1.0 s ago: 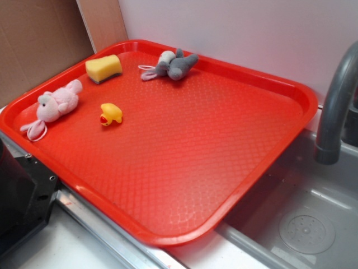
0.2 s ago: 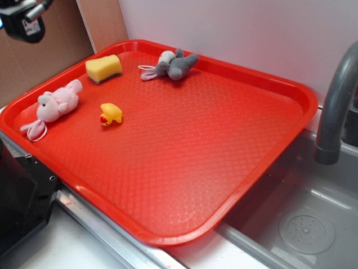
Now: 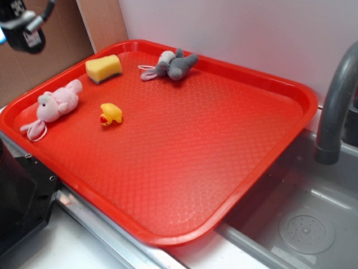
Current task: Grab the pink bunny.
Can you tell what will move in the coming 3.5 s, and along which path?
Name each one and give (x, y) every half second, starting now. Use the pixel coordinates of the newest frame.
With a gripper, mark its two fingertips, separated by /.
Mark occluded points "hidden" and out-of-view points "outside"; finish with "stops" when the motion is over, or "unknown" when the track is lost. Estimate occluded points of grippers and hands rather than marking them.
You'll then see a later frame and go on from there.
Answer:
pink plush bunny: (54, 106) (54, 106) (54, 106) (54, 108) (46, 109) (29, 99) (28, 44) (76, 24)
robot's right gripper: outside/(32, 50) (13, 71)/(43, 77) (14, 70)/(44, 77) (35, 92)/(68, 91) (45, 114)/(74, 116) (27, 110)/(49, 112) (42, 55)/(62, 58) (97, 32)/(117, 36)

